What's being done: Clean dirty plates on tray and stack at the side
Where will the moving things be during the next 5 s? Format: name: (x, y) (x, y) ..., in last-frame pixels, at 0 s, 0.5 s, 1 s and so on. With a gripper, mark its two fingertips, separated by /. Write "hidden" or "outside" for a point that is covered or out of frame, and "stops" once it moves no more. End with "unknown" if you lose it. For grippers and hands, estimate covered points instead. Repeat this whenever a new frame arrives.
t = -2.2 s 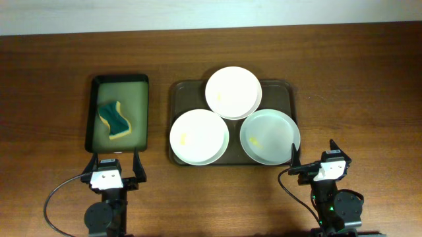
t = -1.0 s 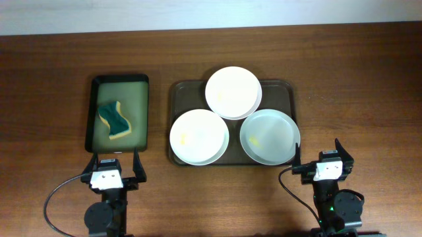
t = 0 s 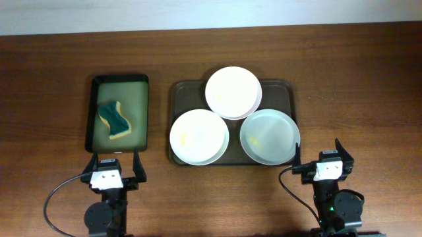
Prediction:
robot's left gripper: (97, 153)/(133, 148) (89, 136)/(136, 139) (86, 91)/(121, 91) (97, 113)/(122, 103) (98, 122)/(125, 111) (103, 132)/(124, 121) (114, 128)/(118, 126) (120, 134)/(121, 134) (100, 122)/(125, 112) (104, 116)/(119, 110) (119, 129)/(121, 128)

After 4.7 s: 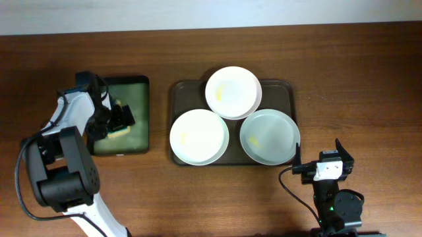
green and yellow sponge: (115, 119) (114, 118) (113, 116) (113, 114) (111, 108) (111, 108) (133, 98) (193, 124) (205, 132) (198, 133) (194, 133)
robot's left gripper: (106, 136)/(133, 124) (101, 129)/(128, 118) (110, 122)/(110, 122) (105, 94)/(105, 94) (99, 91)/(99, 91) (101, 94)/(101, 94) (114, 94)/(114, 94) (203, 130)/(203, 130) (204, 132)/(204, 132) (202, 136)/(202, 136) (196, 137)/(196, 137)
robot's right gripper: (298, 144)/(334, 140) (298, 144)/(334, 140) (298, 144)/(334, 140) (298, 144)/(334, 140) (298, 144)/(334, 140) (298, 144)/(334, 140) (298, 144)/(334, 140) (298, 144)/(334, 140) (275, 152)/(308, 134) (265, 118)/(291, 97) (235, 112)/(263, 109)

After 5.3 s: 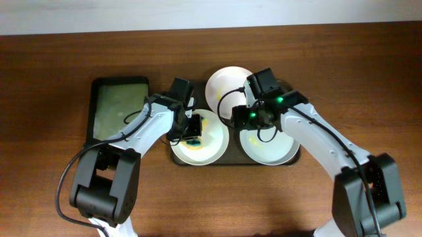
green and yellow sponge: (194, 132) (194, 132) (195, 133) (196, 134) (190, 135) (180, 131) (178, 130) (186, 127) (183, 126) (184, 129) (180, 126)
white plate: (199, 137) (199, 137) (199, 137) (199, 136) (196, 134) (191, 132) (191, 132) (192, 134) (195, 134) stops
pale blue plate: (270, 137) (270, 137) (270, 137) (269, 137) (265, 137) (261, 137) stops
robot's left gripper: (195, 135)/(195, 135) (194, 135)/(194, 135) (188, 136)/(203, 134) (197, 139)/(197, 139) (185, 135)/(185, 135) (167, 132)/(167, 132) (172, 131)/(172, 131) (184, 126)/(184, 126) (167, 131)/(167, 131) (186, 131)/(186, 131) (171, 133)/(171, 133)
robot's right gripper: (231, 122)/(248, 121) (225, 126)/(236, 124) (225, 133)/(227, 132) (226, 132)/(227, 132) (222, 130)/(222, 130) (221, 131)/(224, 130) (212, 131)/(219, 129) (219, 131)/(219, 131) (221, 131)/(221, 131) stops

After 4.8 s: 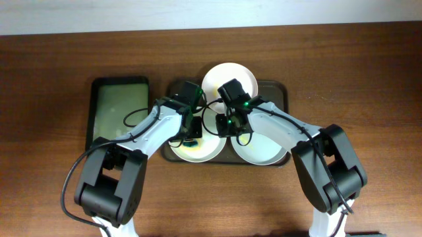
green and yellow sponge: (191, 134) (162, 115) (121, 113) (109, 113) (109, 113) (109, 113) (113, 112) (123, 110) (133, 107) (168, 116) (195, 123)
white plate: (197, 134) (198, 134) (196, 111) (192, 102) (239, 94) (316, 87) (317, 96) stops
pale pink plate: (229, 89) (229, 89) (229, 89) (229, 89) (229, 89) (229, 89) (225, 93) (215, 102) (205, 112) (201, 116) (198, 120)
robot's left gripper: (188, 135)/(188, 135) (156, 113)/(156, 113) (111, 113)/(111, 113) (104, 116)/(104, 116) (104, 116)/(104, 116) (104, 116)/(104, 116) (104, 116)/(104, 116) (104, 115)/(104, 115) (128, 110)/(128, 110) (191, 114)/(191, 114) (192, 124)/(192, 124)
robot's right gripper: (225, 130)/(225, 130) (225, 127)/(225, 127) (224, 94)/(224, 94) (198, 84)/(198, 84) (246, 74)/(246, 74) (352, 108)/(352, 108) (293, 77)/(309, 84) (251, 89)/(264, 90) (230, 106)/(230, 106) (222, 114)/(222, 114) (221, 114)/(221, 114)

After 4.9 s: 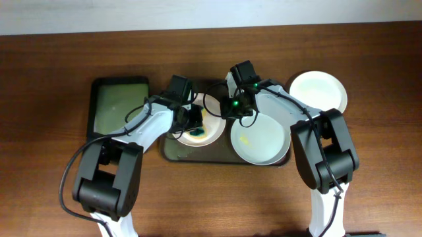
green and yellow sponge: (197, 123) (188, 120) (180, 118) (151, 102) (124, 108) (114, 113) (114, 114) (114, 114) (114, 114) (120, 109) (183, 104)
pale pink plate: (198, 120) (197, 120) (195, 120) (203, 107) (203, 90) (202, 83) (294, 72) (319, 90) (319, 95) stops
pale blue plate: (260, 137) (260, 137) (260, 137) (260, 137) (260, 137) (260, 137) (260, 137) (260, 137) (260, 137) (223, 136) (202, 120)
robot's left gripper: (196, 123)/(196, 123) (170, 109)/(170, 109) (185, 116)/(185, 116) (145, 99)/(145, 99) (108, 112)/(108, 112) (109, 114)/(109, 114) (110, 114)/(110, 114) (110, 114)/(110, 114) (110, 114)/(110, 114) (113, 111)/(113, 111) (179, 105)/(179, 105)
robot's right gripper: (222, 113)/(222, 113) (220, 114)/(221, 114) (221, 113)/(221, 113) (226, 101)/(226, 101) (209, 68)/(209, 68) (207, 71)/(207, 71) (322, 54)/(322, 54) (337, 91)/(349, 99) (267, 118)/(279, 111) (252, 124)/(253, 124) (227, 115)/(229, 115)

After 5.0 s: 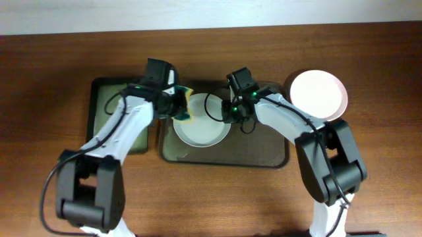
green and yellow sponge: (183, 104) (196, 116) (200, 117) (184, 118) (192, 117) (157, 103) (114, 106) (113, 118) (117, 121) stops
pale blue plate: (202, 120) (204, 120) (202, 121) (200, 120) (200, 120) (208, 114) (204, 96) (203, 87) (212, 81) hidden hidden
robot's left gripper: (179, 105)/(179, 105) (195, 116)/(195, 116) (203, 120)/(203, 120) (173, 115)/(173, 115) (199, 116)/(199, 116) (159, 100)/(159, 100) (99, 109)/(99, 109) (114, 114)/(114, 114) (100, 113)/(126, 97) (95, 106)/(123, 91) (95, 106)/(123, 90)
robot's right gripper: (227, 115)/(229, 115) (229, 122)/(233, 122) (229, 120)/(230, 120) (226, 120)/(227, 120) (228, 119)/(228, 119) (229, 118)/(229, 118) (222, 75)/(222, 74) (203, 71)/(203, 71) (219, 61)/(219, 61) (217, 74)/(217, 74) (366, 77)/(366, 77)

